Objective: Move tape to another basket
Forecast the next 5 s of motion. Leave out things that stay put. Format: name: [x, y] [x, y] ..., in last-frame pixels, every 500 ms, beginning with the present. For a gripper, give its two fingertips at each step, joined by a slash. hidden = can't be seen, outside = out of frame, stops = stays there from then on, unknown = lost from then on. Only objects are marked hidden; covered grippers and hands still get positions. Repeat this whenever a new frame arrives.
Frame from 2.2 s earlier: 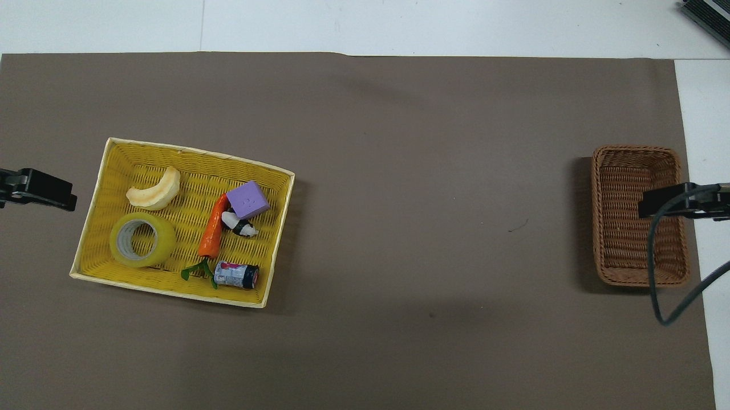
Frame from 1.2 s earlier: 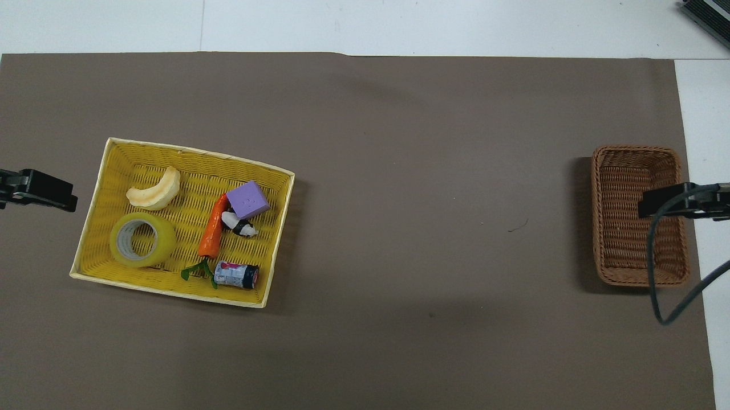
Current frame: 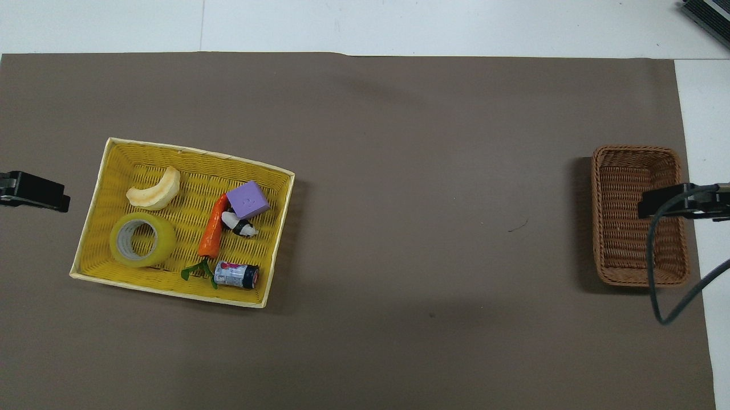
robot's left gripper: [55, 200]/outside [61, 207]/outside [60, 208]/outside [60, 211]/outside [66, 216]/[9, 208] [94, 225]/[43, 218] [119, 234]/[72, 226] [141, 247]/[100, 241] [134, 249]/[100, 244] [128, 247]/[113, 246] [120, 244]/[109, 243]

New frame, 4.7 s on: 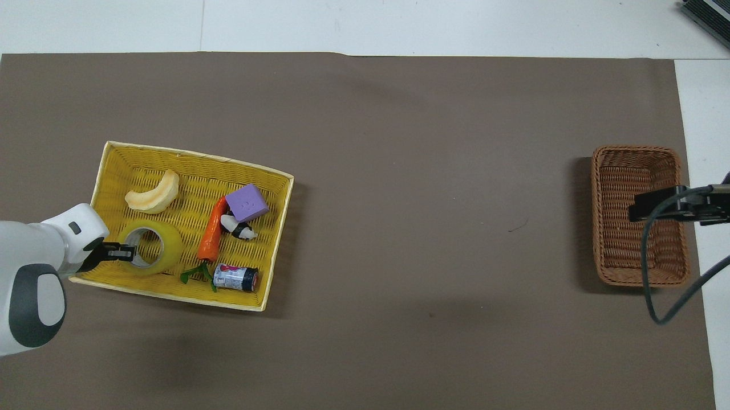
yellow tape roll: [151, 246] [139, 221] [147, 200] [204, 195] [285, 208] [360, 232] [415, 244] [442, 238] [448, 231] [521, 215] [604, 213]
robot's left gripper: [128, 247]/[116, 246] [105, 226]/[94, 226] [124, 195]/[111, 197] [203, 195]/[191, 199] [303, 223]/[291, 225] [373, 245]/[360, 246] [400, 235]/[387, 236] [414, 234]/[391, 236] [369, 176]/[323, 197] [261, 141]/[220, 168] [216, 162]/[164, 172]
robot's right gripper: [701, 218]/[634, 214] [701, 218]/[634, 214] [655, 220]/[593, 219] [544, 219]/[488, 217] [485, 229]/[438, 221] [457, 243]/[414, 238] [461, 246]/[422, 244] [445, 243]/[440, 243] [468, 228]/[468, 228] [549, 220]/[549, 220] [636, 215]/[636, 215]

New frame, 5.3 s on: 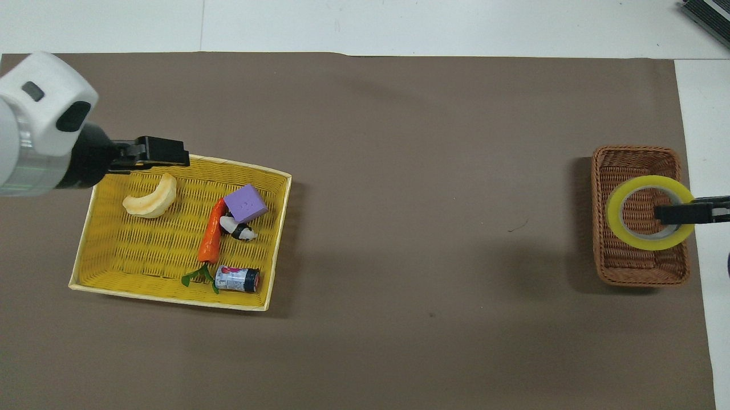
robot's left gripper: [155, 152]/[99, 161] [76, 183]/[11, 184] [69, 196]/[2, 195] [74, 177]/[8, 173] stops
robot's right gripper: [644, 212]/[644, 212] [650, 217]/[650, 217] [642, 221]/[642, 221] [643, 223]/[636, 226] [666, 211]/[648, 218] [712, 167]/[680, 178] [726, 142]/[677, 153] [685, 155]/[626, 158] [631, 184]/[568, 176] [683, 208]/[614, 198] [699, 211]/[631, 201]

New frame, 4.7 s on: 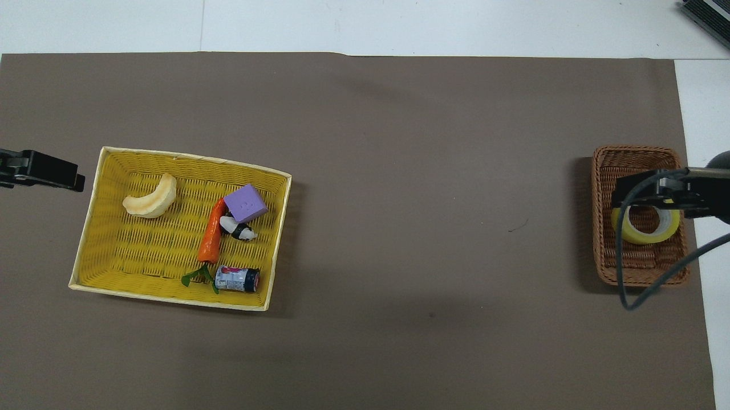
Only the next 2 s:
robot's right gripper: [697, 211]/[630, 201] [711, 209]/[643, 201] [717, 210]/[649, 203] [714, 213]/[647, 207] [725, 214]/[658, 207]

